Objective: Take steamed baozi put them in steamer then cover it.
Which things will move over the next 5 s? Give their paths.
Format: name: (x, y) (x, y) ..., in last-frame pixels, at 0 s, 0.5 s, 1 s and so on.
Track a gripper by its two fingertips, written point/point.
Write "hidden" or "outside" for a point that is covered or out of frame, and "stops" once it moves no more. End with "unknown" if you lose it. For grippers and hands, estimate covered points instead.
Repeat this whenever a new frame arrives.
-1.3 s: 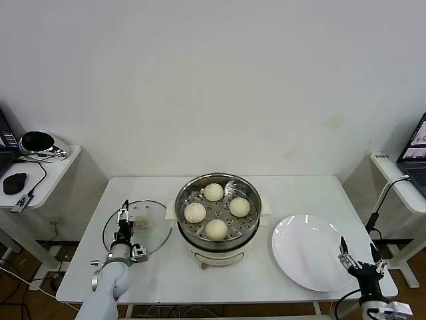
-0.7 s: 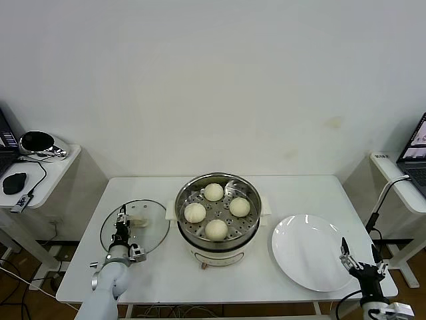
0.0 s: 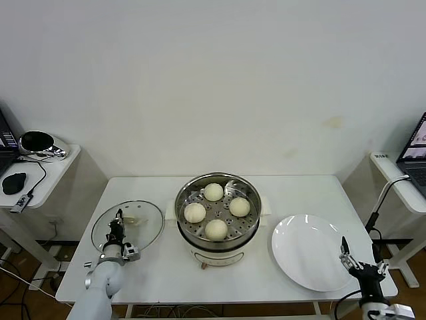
glass lid with cream handle: (127, 228) (114, 226) (103, 216) (134, 203) (189, 197) (222, 198) (221, 203) (218, 207) stops
robot's left gripper: (121, 206)/(122, 208) (104, 207)/(105, 208) (83, 193)/(84, 195) (114, 180)/(116, 182) (177, 171)/(178, 173) (212, 170)/(213, 172) (213, 175)/(214, 177) (212, 179)/(212, 180) (211, 180)/(211, 182) (210, 181)/(211, 183) (207, 180)/(208, 182)
robot's right gripper: (371, 243)/(344, 235) (367, 237)/(340, 229) (357, 237)/(330, 230) (349, 234)/(322, 228) (345, 238)/(318, 232) (344, 240)/(317, 233) (344, 240)/(317, 233) (344, 240)/(317, 234) stops

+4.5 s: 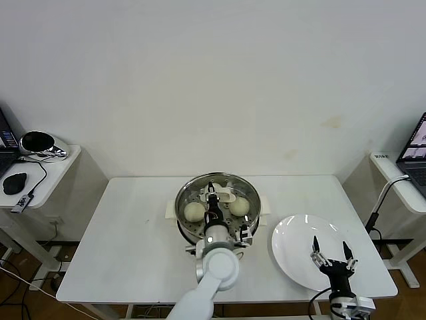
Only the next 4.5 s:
robot's left gripper: (210, 181)/(211, 183) (207, 180)/(208, 182) (206, 181)/(206, 183) (207, 179)/(208, 184) (213, 175)/(216, 193) (210, 179)/(219, 201) (143, 188)/(169, 202) (120, 234)/(150, 239) (119, 264)/(149, 267) (118, 269)/(149, 272)
robot's right gripper: (343, 241)/(315, 235) (341, 240)/(314, 235) (340, 240)/(313, 235) (340, 241)/(313, 235) (340, 241)/(313, 236) (339, 242)/(312, 236) (322, 241)/(295, 238) (313, 255)/(286, 255) (312, 267)/(284, 268) (315, 268)/(287, 268)

